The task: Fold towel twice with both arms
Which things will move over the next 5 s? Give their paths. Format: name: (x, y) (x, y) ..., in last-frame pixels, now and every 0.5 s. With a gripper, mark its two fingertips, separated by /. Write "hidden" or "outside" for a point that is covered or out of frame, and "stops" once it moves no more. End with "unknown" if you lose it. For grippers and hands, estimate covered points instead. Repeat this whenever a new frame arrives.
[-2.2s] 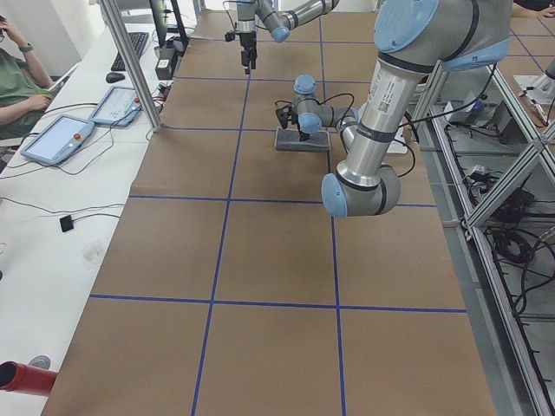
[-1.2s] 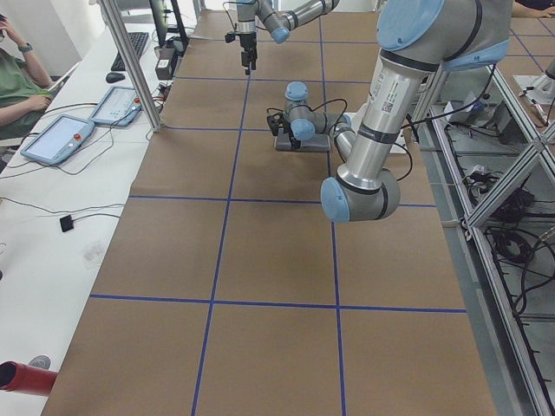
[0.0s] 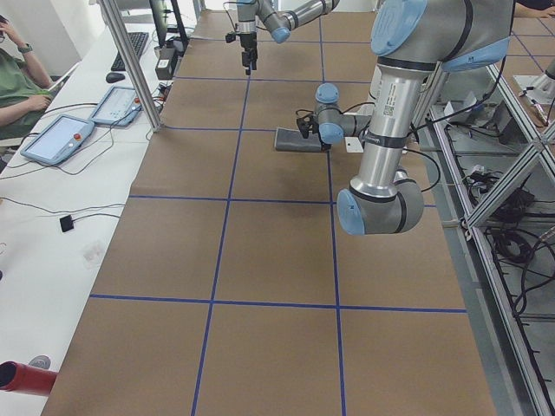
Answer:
grey towel with pink underside: (302, 140) (302, 140) (302, 140) (302, 140) (301, 139) (297, 139) (291, 138) (280, 138) (274, 140) stops
robot's left gripper: (324, 150)/(316, 134) (326, 150)/(319, 137) (327, 151)/(321, 139) (326, 150)/(321, 141) (325, 145)/(323, 142) (322, 137)/(322, 136) (299, 130)/(299, 130) (278, 126)/(278, 126) (268, 126)/(267, 126) (264, 134)/(264, 134) (264, 133)/(259, 124)

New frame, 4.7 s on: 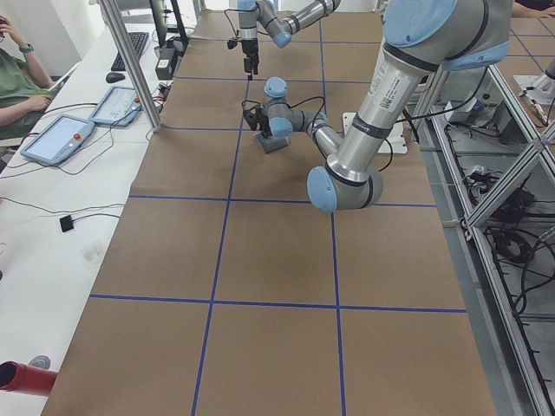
robot's left gripper: (263, 133)/(263, 132) (266, 135)/(257, 119) (266, 138)/(257, 122) (260, 136)/(251, 121) (255, 141)/(246, 126) (252, 141)/(243, 125) (229, 136)/(221, 119) (195, 162)/(191, 141) (184, 221)/(189, 197) (183, 264)/(193, 237) (194, 301)/(207, 272)
robot's right gripper: (252, 83)/(258, 77) (253, 83)/(258, 78) (253, 84)/(258, 78) (253, 84)/(258, 78) (253, 84)/(258, 78) (252, 83)/(257, 78) (246, 77)/(252, 72) (238, 58)/(241, 53) (241, 37)/(242, 29) (246, 27)/(247, 18) (254, 21)/(255, 13)

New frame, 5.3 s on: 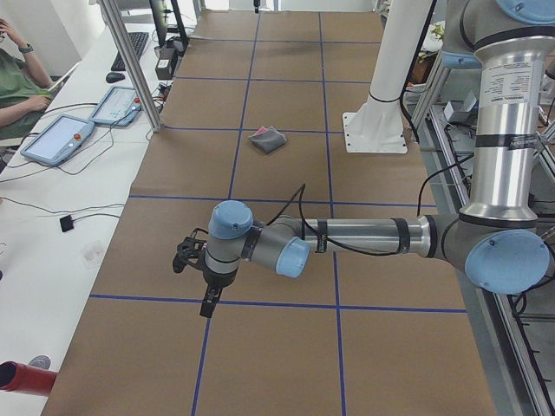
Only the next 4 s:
robot's left gripper: (207, 313)/(219, 284) (240, 294)/(246, 265) (255, 291)/(259, 262) (260, 301)/(263, 271) stops
robot's right gripper: (259, 16)/(261, 9) (269, 10)/(270, 3) (276, 11)/(277, 5) (277, 13)/(278, 7) (277, 13)/(277, 7) (275, 13)/(275, 7) (274, 13)/(275, 6) (277, 13)/(278, 7) (278, 14)/(279, 8)

